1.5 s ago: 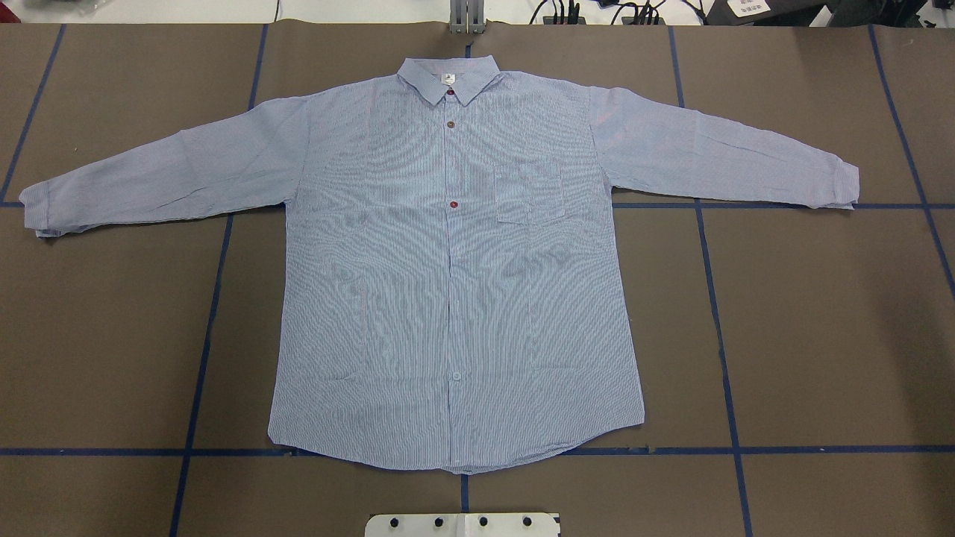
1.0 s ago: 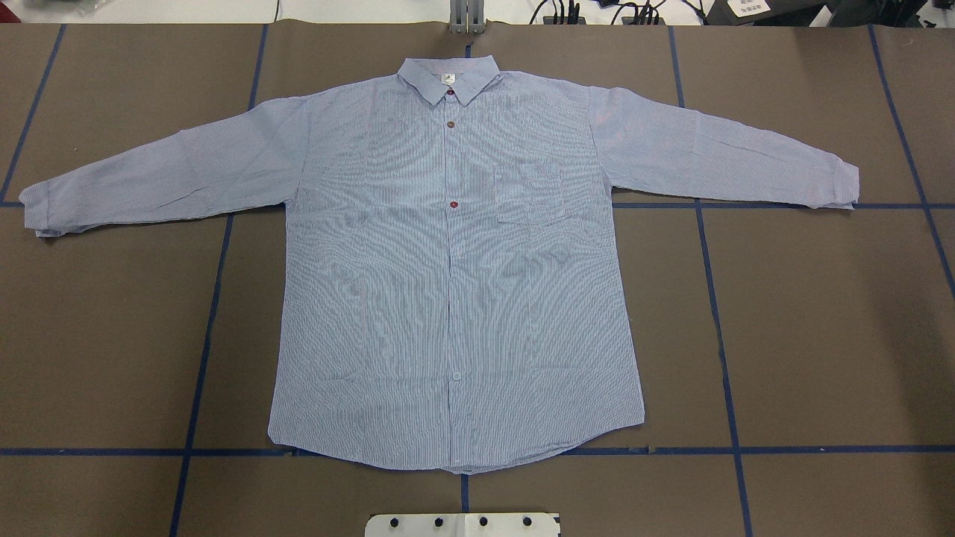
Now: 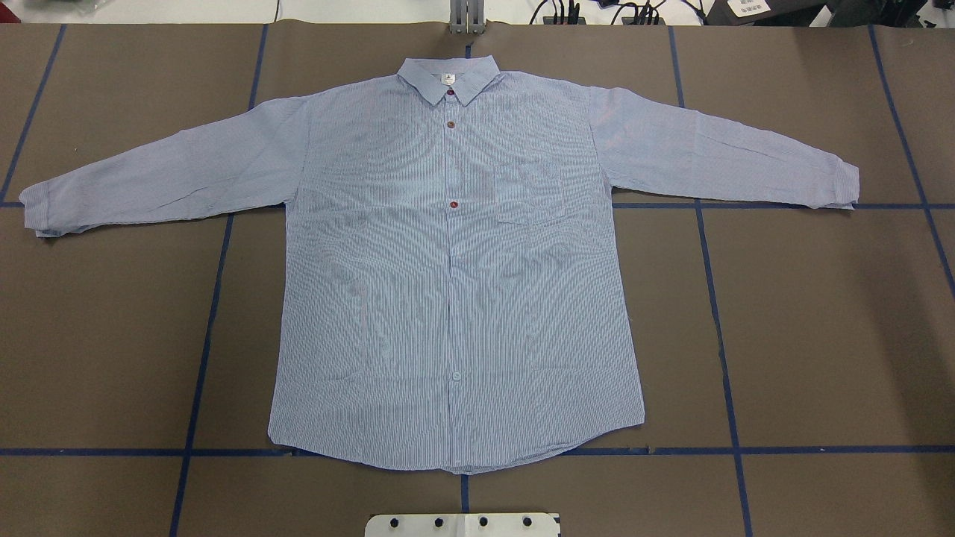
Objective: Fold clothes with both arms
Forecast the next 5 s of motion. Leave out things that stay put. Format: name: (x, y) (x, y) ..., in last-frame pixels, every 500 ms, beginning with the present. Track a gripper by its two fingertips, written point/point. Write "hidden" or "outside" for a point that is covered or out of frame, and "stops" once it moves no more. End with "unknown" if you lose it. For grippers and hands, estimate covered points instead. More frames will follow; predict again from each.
robot's right gripper: outside outside outside (888, 172)/(937, 174) (846, 189)/(887, 194) (844, 200)/(875, 203) (836, 199)/(862, 201) (836, 199)/(856, 200) (841, 194)/(842, 194) (793, 142)/(794, 142) (654, 70)/(654, 70)

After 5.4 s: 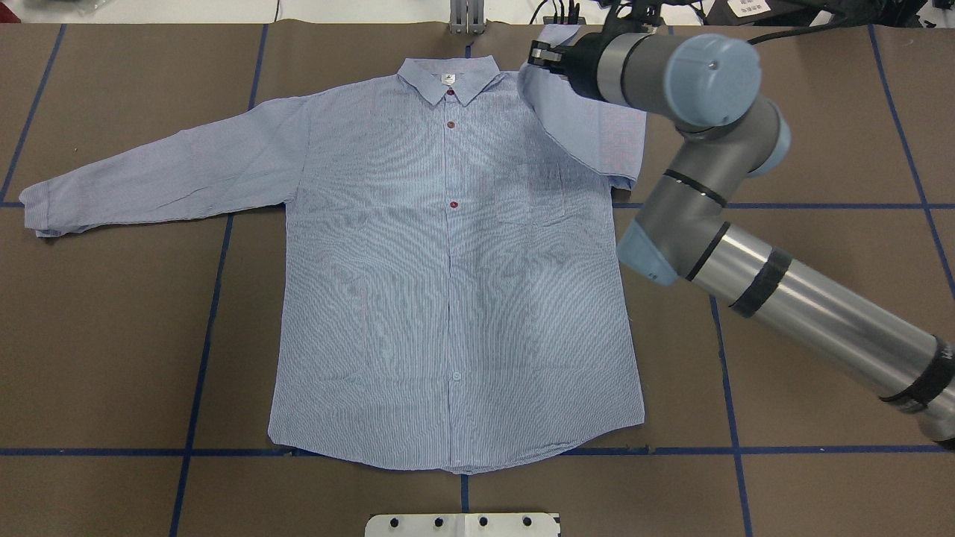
robot's left gripper: outside outside outside outside outside outside outside outside outside/(9, 219) (24, 217)/(60, 217) (43, 225)/(77, 229)
robot's right gripper: (531, 59)/(531, 59) (430, 105)/(431, 105) (389, 135)/(390, 135) (367, 140)/(372, 141) (363, 107)/(414, 121) (501, 71)/(559, 77) (728, 47)/(788, 43) (815, 64)/(875, 56) (826, 74)/(886, 65) stops

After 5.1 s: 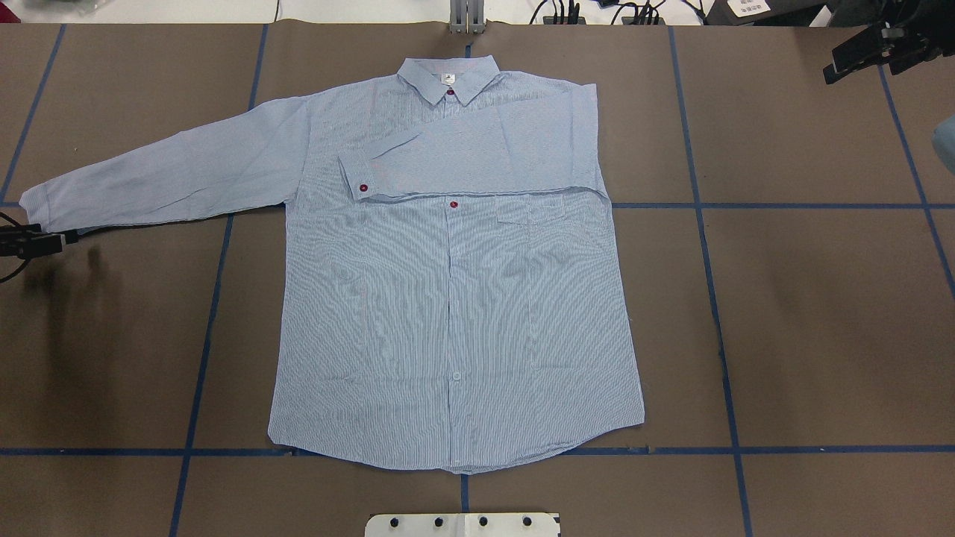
robot's left gripper: (43, 229)/(76, 235) (16, 227)/(49, 234) (11, 214)/(44, 220) (11, 211)/(44, 217) (8, 209)/(42, 213) (10, 206)/(44, 211) (17, 212)/(50, 217) (22, 215)/(55, 221) (28, 215)/(57, 219) (33, 217)/(61, 222) (38, 219)/(60, 223)

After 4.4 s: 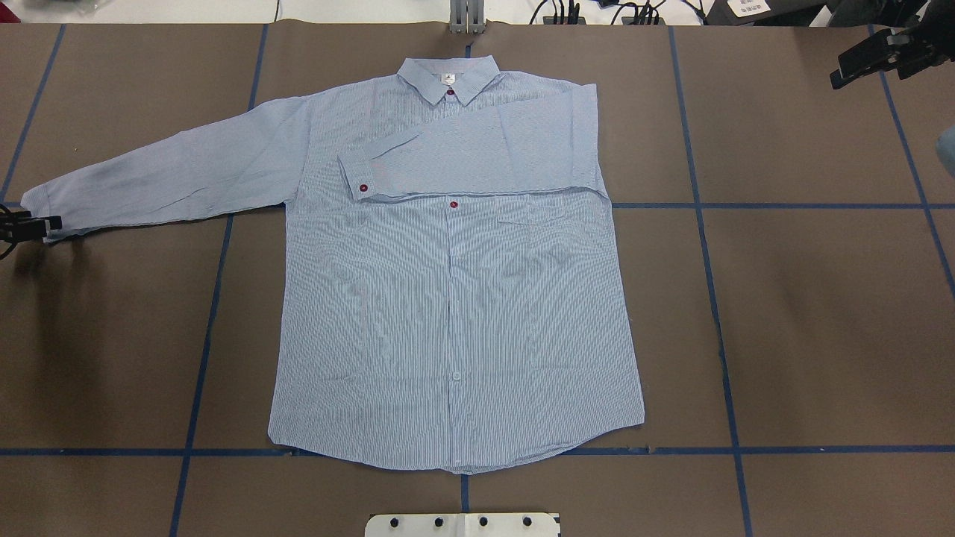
light blue striped shirt: (418, 261) (418, 261) (418, 261) (419, 261) (421, 261) (427, 261) (440, 266) (452, 270) stops
robot's left gripper: (32, 217)/(61, 222) (37, 219)/(60, 223) (47, 220)/(54, 221) (59, 219)/(60, 219) (80, 189)/(80, 189) (157, 125)/(157, 125) (334, 113)/(334, 113) (461, 128)/(461, 128) (496, 162)/(500, 162) (514, 185)/(551, 187) (447, 191)/(507, 206)
robot's right gripper: (835, 82)/(897, 73) (835, 82)/(897, 72) (835, 81)/(897, 72) (835, 81)/(897, 71) (835, 81)/(896, 72) (835, 82)/(897, 72) (835, 82)/(896, 73) (834, 83)/(896, 74) (834, 83)/(896, 74) (833, 80)/(895, 72) (783, 91)/(847, 94)

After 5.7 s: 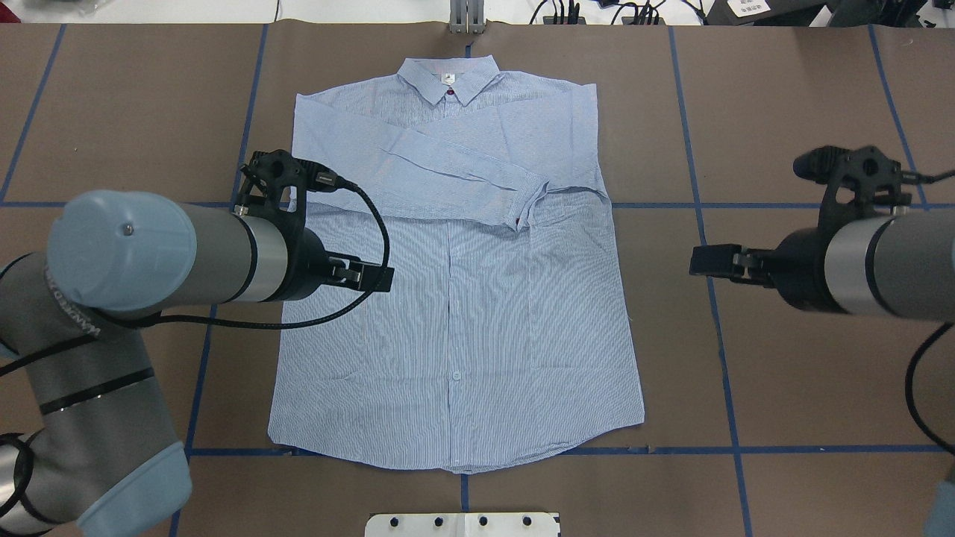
robot's left gripper: (329, 261)/(389, 276) (296, 362)/(355, 372) (269, 424)/(326, 428) (269, 430)/(318, 434) (274, 433)/(312, 435) (272, 429)/(310, 431) (269, 427)/(307, 429) (272, 427)/(307, 429) (292, 426)/(293, 426) (295, 421)/(296, 421) (301, 419)/(302, 419)
robot's right gripper: (694, 265)/(762, 277) (678, 344)/(747, 357) (672, 350)/(741, 362) (671, 348)/(740, 360) (672, 347)/(740, 359) (672, 347)/(740, 359) (672, 347)/(740, 359) (671, 347)/(740, 359) (670, 350)/(739, 361) (662, 361)/(726, 372) (675, 367)/(730, 379)

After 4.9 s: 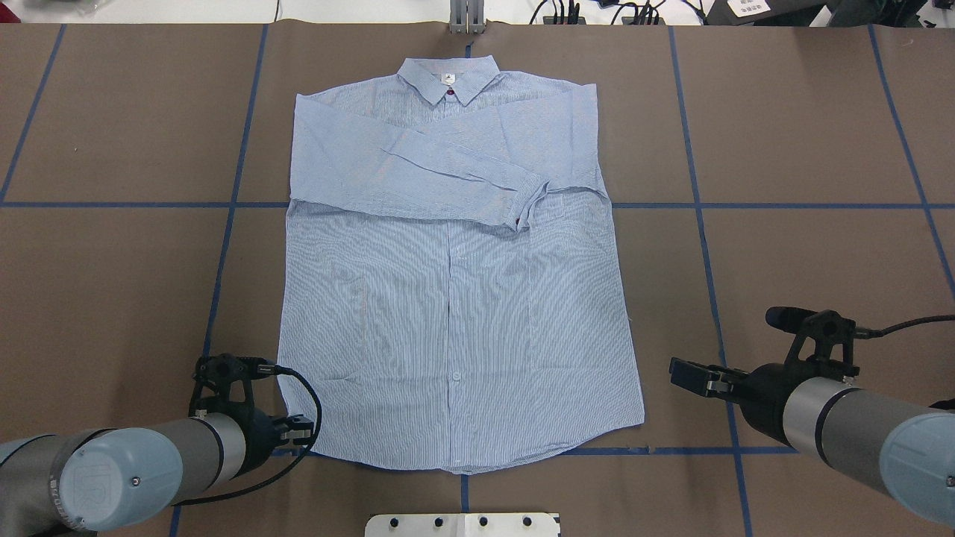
light blue striped shirt: (452, 272) (452, 272) (452, 272) (452, 272) (452, 272) (452, 272) (452, 272) (453, 275) (449, 325) (451, 294) (454, 260)
robot's left gripper: (300, 420)/(301, 420) (304, 417)/(305, 417) (304, 412)/(305, 412) (303, 408)/(304, 408) (302, 407)/(303, 407) (301, 407)/(302, 407) (301, 407)/(302, 407) (301, 407)/(303, 407) (223, 420)/(225, 420) (259, 332)/(260, 332) (282, 232)/(283, 232)
robot's right gripper: (672, 365)/(730, 375) (671, 379)/(717, 391) (633, 388)/(674, 400) (619, 397)/(656, 406) (619, 405)/(651, 412) (619, 411)/(648, 417) (630, 413)/(631, 413) (637, 400)/(638, 400) (699, 399)/(701, 399) (680, 312)/(681, 312) (655, 195)/(656, 195)

